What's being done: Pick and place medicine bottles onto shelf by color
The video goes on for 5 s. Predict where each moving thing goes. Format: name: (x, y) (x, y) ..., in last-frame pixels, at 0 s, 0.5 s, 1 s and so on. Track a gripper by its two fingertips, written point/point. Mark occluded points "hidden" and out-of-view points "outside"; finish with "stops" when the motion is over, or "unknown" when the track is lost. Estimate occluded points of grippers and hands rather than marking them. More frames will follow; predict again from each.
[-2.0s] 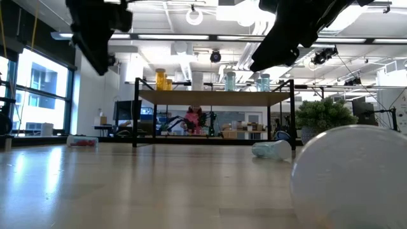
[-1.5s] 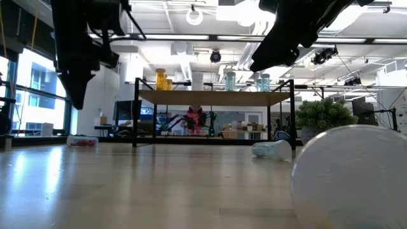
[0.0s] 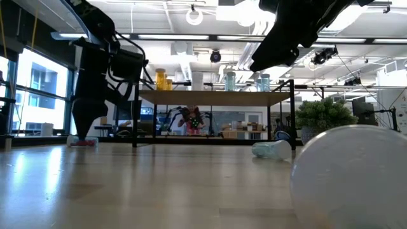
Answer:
clear bottle with red pills: (83, 142) (83, 142) (83, 142) (72, 138) (68, 132) (83, 116) (149, 63) hidden hidden hidden hidden
robot's left gripper: (79, 133)/(80, 138) (82, 143)/(81, 149) (80, 146)/(80, 149) (72, 142)/(73, 145) (67, 136)/(67, 138) (76, 121)/(78, 121) (161, 71)/(164, 64) (204, 8)/outside outside outside outside
robot's right gripper: (252, 61)/(251, 70) (252, 61)/(251, 70) (252, 61)/(251, 70) (252, 61)/(251, 70) (252, 61)/(251, 70) (252, 61)/(251, 70) (252, 61)/(251, 70) (246, 48)/(243, 57) outside outside outside

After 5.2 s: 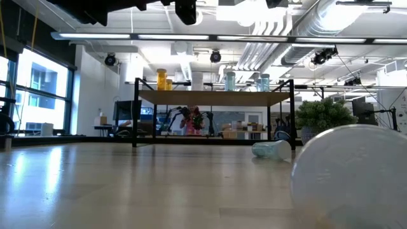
clear bottle with red pills: hidden hidden hidden hidden hidden hidden (227, 4) (232, 15) (237, 23) stops
robot's left gripper: outside outside outside outside outside outside outside outside outside (217, 28)/(217, 0) (239, 30)/(241, 2)
robot's right gripper: outside outside outside outside outside outside (225, 1)/(224, 7) (231, 27)/(229, 20) (237, 29)/(233, 19) stops

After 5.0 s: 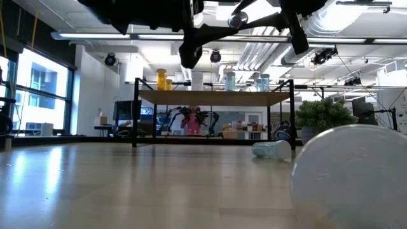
clear bottle with red pills: (238, 20) (237, 18) (237, 19) (236, 20) (236, 22) (235, 27) (232, 32) (234, 25) (239, 9) (241, 3) hidden
robot's left gripper: (238, 31)/(240, 3) (240, 34)/(243, 8) (239, 34)/(242, 11) (239, 29)/(240, 18) (239, 26)/(240, 14) (237, 35)/(238, 25) (233, 42)/(234, 34) (236, 34)/(236, 28) (241, 19)/(241, 12) (244, 9)/(244, 1) (245, 7)/outside
robot's right gripper: (236, 28)/(232, 17) (236, 26)/(232, 16) (235, 24)/(231, 13) (236, 28)/(232, 17) (236, 29)/(233, 17) (238, 30)/(234, 11) (235, 11)/outside outside outside outside outside

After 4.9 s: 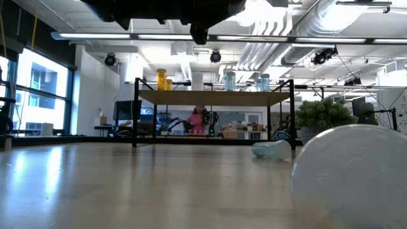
clear bottle with red pills: hidden hidden hidden hidden hidden hidden hidden (253, 6) (260, 15) (271, 39) (272, 63)
robot's left gripper: (245, 5)/outside (245, 7)/outside (245, 7)/outside (246, 2)/outside (246, 1)/outside (245, 5)/outside (234, 10)/outside (221, 7)/outside outside outside (180, 7)/outside
robot's right gripper: outside outside outside outside outside outside outside/(245, 3) outside/(251, 1) (258, 8)/(261, 10) (269, 32)/(273, 35) (267, 61)/(270, 62)

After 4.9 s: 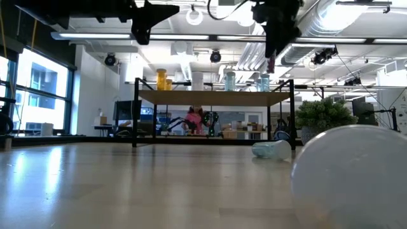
clear bottle with red pills: (272, 62) (276, 71) (272, 75) (267, 77) (270, 80) stops
robot's left gripper: (180, 8)/outside (180, 6)/outside (180, 8)/outside (180, 8)/outside (180, 9)/outside (180, 9)/outside (180, 9)/outside (179, 10)/outside (179, 15)/outside (179, 21)/(176, 2) (183, 43)/(181, 25)
robot's right gripper: (267, 58)/(271, 59) (270, 66)/(274, 67) (268, 72)/(272, 73) (263, 74)/(267, 75) (265, 78)/(269, 79) (265, 78)/(270, 79) (264, 76)/(269, 77) (267, 59)/(272, 61) (281, 39)/(282, 45) (305, 58)/(301, 66) (307, 43)/(296, 55)

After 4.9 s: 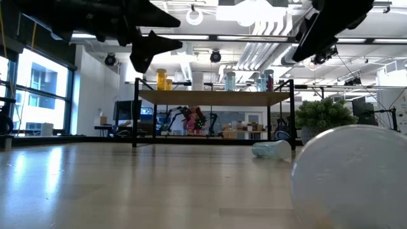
translucent white bottle: (357, 187) (357, 187) (357, 187) (356, 187) (355, 187) (348, 186) (326, 176) (287, 136) (249, 96) (217, 62) (213, 53)
robot's left gripper: (182, 45)/(181, 26) (185, 37)/(182, 18) (185, 37)/(182, 18) (184, 39)/(182, 20) (184, 40)/(182, 21) (184, 41)/(182, 22) (184, 41)/(182, 22) (183, 42)/(182, 22) (181, 45)/(179, 24) (179, 49)/(177, 27) (193, 59)/(190, 36)
robot's right gripper: (302, 53)/(295, 62) (332, 4)/(305, 26) outside/(284, 6) (367, 35)/(270, 64) (400, 126)/(286, 129) outside/(295, 196) (398, 215)/(316, 203) (282, 131)/(248, 127) (241, 63)/(222, 60) (232, 73)/(221, 67) (225, 69)/(214, 62)

